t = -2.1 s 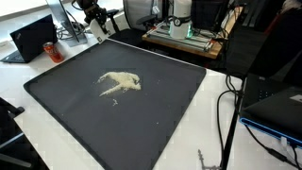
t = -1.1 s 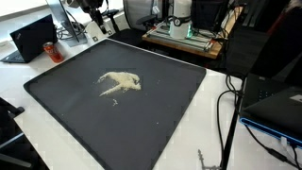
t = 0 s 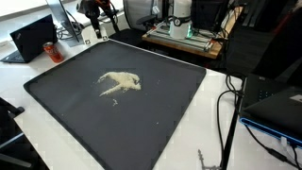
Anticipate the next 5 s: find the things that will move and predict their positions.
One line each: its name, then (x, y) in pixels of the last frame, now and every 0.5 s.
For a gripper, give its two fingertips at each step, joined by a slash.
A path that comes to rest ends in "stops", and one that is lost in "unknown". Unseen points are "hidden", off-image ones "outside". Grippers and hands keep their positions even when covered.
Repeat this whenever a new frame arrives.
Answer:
white scraper with markers: (94, 34) (97, 36) (101, 36) (105, 36) (108, 35) (108, 29) (111, 25) (113, 21) (114, 16) (112, 10) (113, 9)
gripper: (101, 39)/(101, 39) (103, 40)/(102, 40) (107, 40)/(107, 40) (110, 40)/(110, 40) (112, 40)/(112, 39) (112, 34)/(112, 34) (117, 29)/(116, 29) (118, 26)/(118, 26) (119, 21)/(119, 21) (118, 15)/(118, 15) (116, 14)/(117, 14)

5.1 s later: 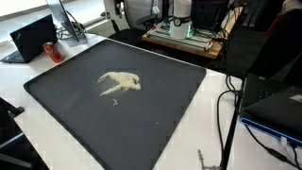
white scraper with markers: (114, 8) (116, 15) (121, 26) (125, 38) (125, 58) (122, 66) (118, 74) (114, 73) (110, 71) (108, 68) (110, 58)
gripper: (116, 15)/(117, 15) (119, 23)/(120, 23) (121, 29)/(122, 29) (130, 44)/(130, 44) (127, 58)/(127, 59) (122, 67)/(123, 67) (122, 73)/(122, 73) (118, 72)/(119, 72) (114, 71)/(115, 71) (111, 69)/(111, 69) (108, 59)/(108, 59)

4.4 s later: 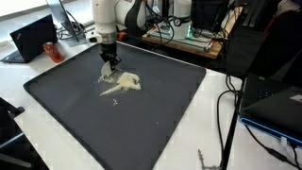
white scraper with markers: (107, 70) (109, 60) (113, 50) (131, 45) (149, 43) (161, 46) (168, 54) (168, 63) (166, 70) (163, 77) (149, 76)
gripper: (112, 70)/(112, 70) (107, 61)/(107, 61) (114, 52)/(114, 52) (128, 46)/(129, 47) (146, 45)/(146, 45) (158, 47)/(159, 47) (164, 55)/(165, 55) (167, 67)/(167, 67) (162, 74)/(162, 74) (159, 74)/(159, 75) (146, 72)/(146, 73)

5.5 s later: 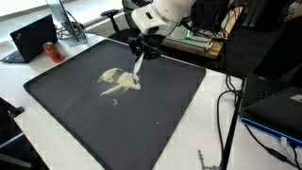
white scraper with markers: (139, 64) (126, 55) (115, 49) (105, 46) (100, 44) (98, 43) (93, 42) (89, 42) (89, 46) (89, 48) (91, 50)
gripper: (136, 62)/(137, 62) (126, 53)/(127, 53) (118, 48)/(118, 48) (109, 46)/(110, 46) (104, 47)/(104, 47) (104, 43)/(105, 43) (99, 43)/(99, 43) (96, 45)/(96, 45) (97, 49)/(97, 49) (97, 51)/(97, 51) (99, 52)/(99, 52)

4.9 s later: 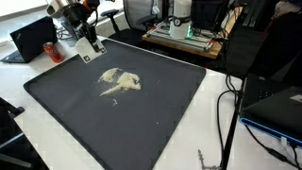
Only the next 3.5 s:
white scraper with markers: (90, 49) (94, 54) (92, 56) (92, 58) (93, 60) (88, 51) (85, 32) (86, 20)
gripper: (98, 52)/(98, 52) (103, 56)/(103, 55) (99, 56)/(99, 56) (101, 59)/(101, 58) (102, 61)/(102, 60) (96, 53)/(96, 53) (96, 34)/(96, 34) (96, 19)/(96, 18)

